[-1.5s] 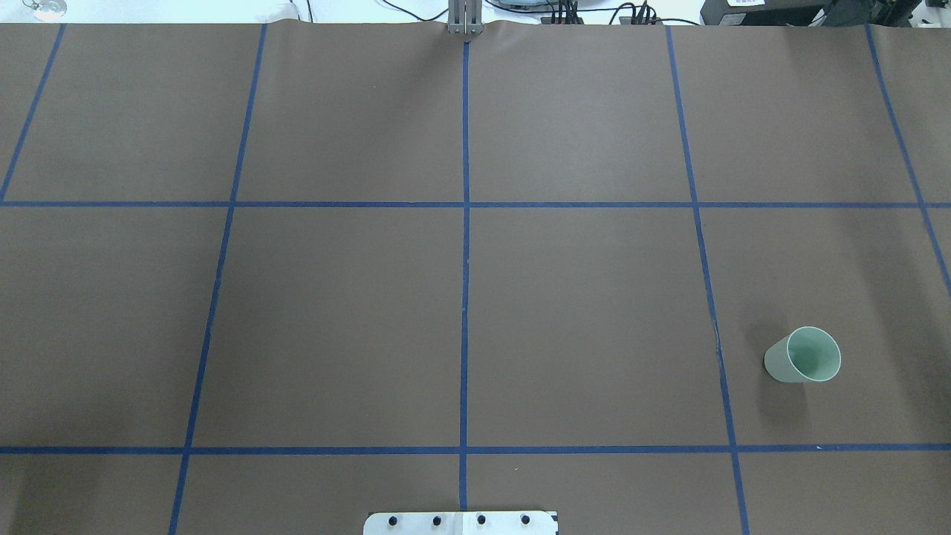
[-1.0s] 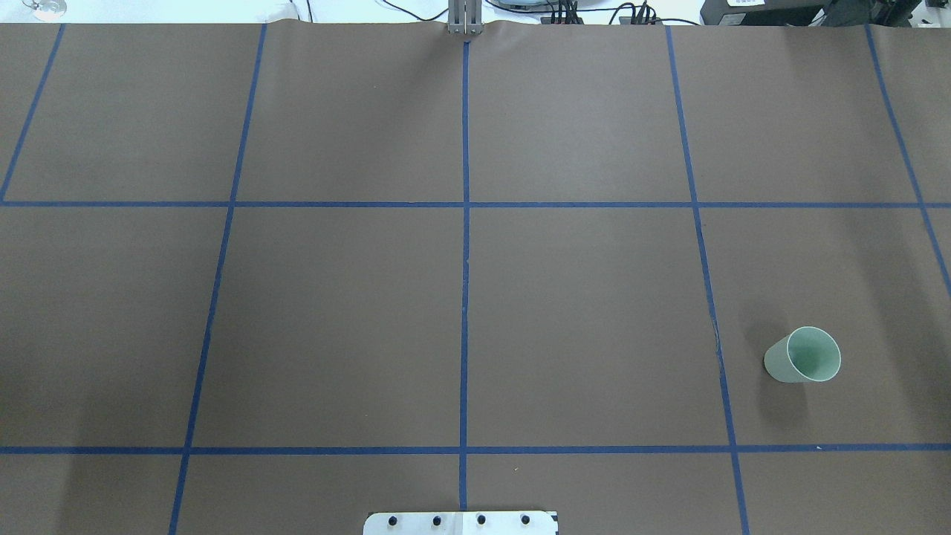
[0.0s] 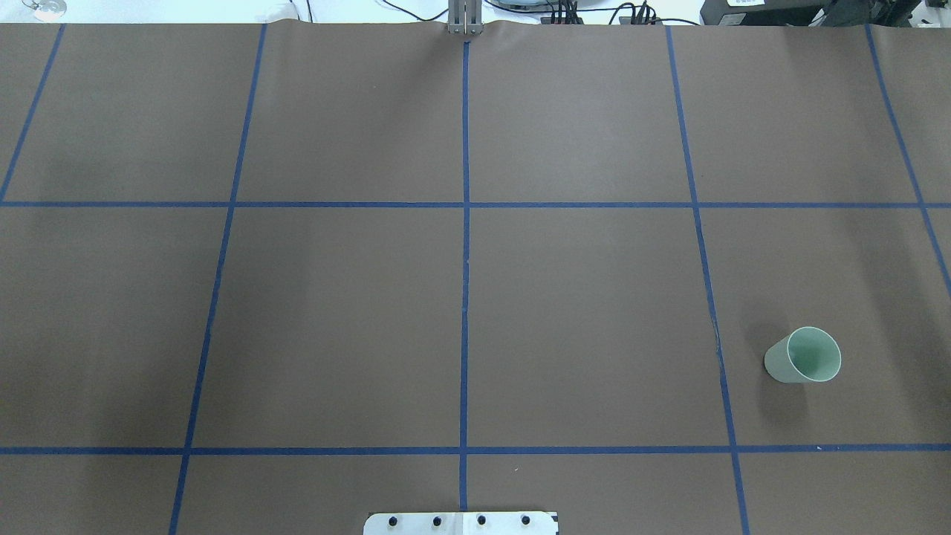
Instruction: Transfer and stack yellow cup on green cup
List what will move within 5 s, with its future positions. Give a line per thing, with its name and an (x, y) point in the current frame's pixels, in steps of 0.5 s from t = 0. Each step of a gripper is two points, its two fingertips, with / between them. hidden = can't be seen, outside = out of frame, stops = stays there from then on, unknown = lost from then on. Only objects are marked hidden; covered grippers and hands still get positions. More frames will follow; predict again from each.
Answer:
yellow cup: hidden hidden (70, 94) (131, 114) (242, 153) (332, 203) (391, 247) (426, 267) (443, 270) (459, 272) (459, 271)
robot's left gripper: outside outside (7, 77)/(62, 78) (109, 89)/(152, 101) (247, 134)/(281, 153) (340, 189)/(367, 213) (403, 242)/(426, 270) (443, 254)/(465, 282) (463, 258)/(485, 288) stops
robot's right gripper: outside outside (940, 190)/outside (869, 193)/(915, 193) (715, 174)/(762, 175) (573, 192)/(622, 189) (516, 207)/(567, 202) (479, 220)/(534, 219) (470, 234)/(526, 234) (467, 246)/(521, 247) (468, 260)/(515, 261)

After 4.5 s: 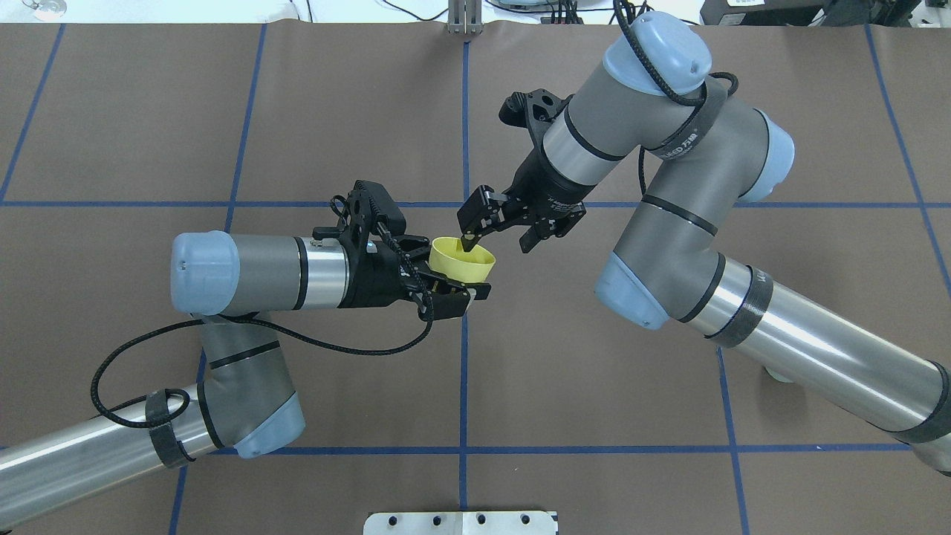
yellow cup: (459, 272) (459, 271) (458, 271) (459, 270) (461, 272) (463, 271) (476, 277) (495, 268) (549, 192) (655, 150) (732, 204)
robot's left gripper: (466, 260)/(488, 289) (466, 259)/(487, 289) (466, 258)/(488, 288) (467, 258)/(488, 288) (468, 258)/(489, 288) (470, 257)/(491, 287) (460, 249)/(489, 289) (457, 245)/(488, 283) (411, 225)/(443, 257) (289, 176)/(327, 199) (172, 125)/(217, 144)
robot's right gripper: (467, 246)/(521, 247) (468, 260)/(515, 261) (475, 272)/(504, 273) (477, 275)/(500, 275) (485, 275)/(493, 275) (485, 274)/(493, 274) (496, 276)/(499, 276) (513, 260)/(515, 260) (571, 181)/(573, 181) (679, 146)/(681, 146) (774, 194)/(777, 194)

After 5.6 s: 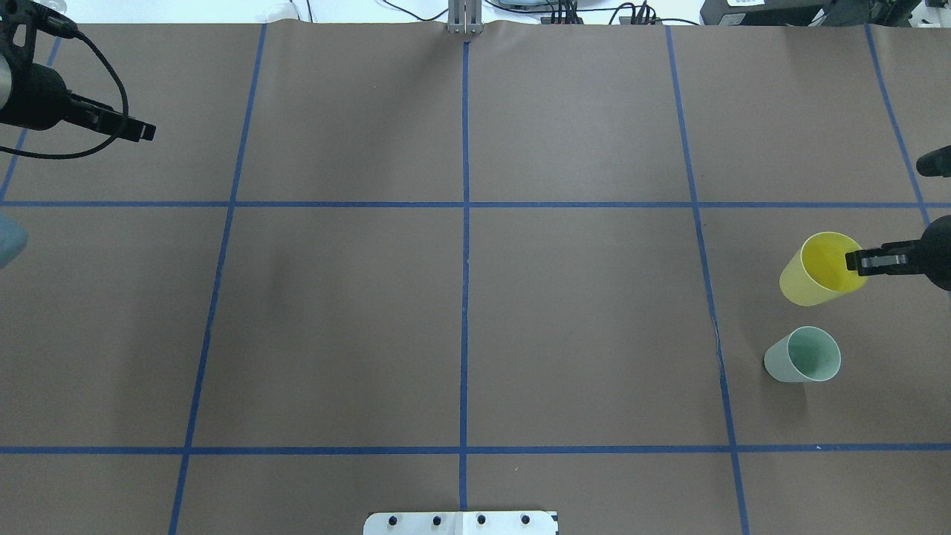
yellow cup: (822, 267) (833, 303) (838, 326) (837, 335) (836, 342) (825, 345) (811, 351) stops
robot's left gripper: (104, 112)/(153, 133) (99, 112)/(149, 133) (97, 112)/(147, 133) (96, 111)/(146, 131) (95, 111)/(145, 131) (95, 112)/(145, 132) (88, 109)/(138, 129) (13, 89)/(65, 106) outside outside outside
robot's right gripper: (850, 261)/(853, 261) (861, 297)/(863, 296) (863, 319)/(866, 318) (865, 330)/(868, 330) (861, 333)/(864, 333) (854, 334)/(857, 333) (835, 334)/(872, 329) (854, 308)/(917, 302) (941, 276)/outside outside outside

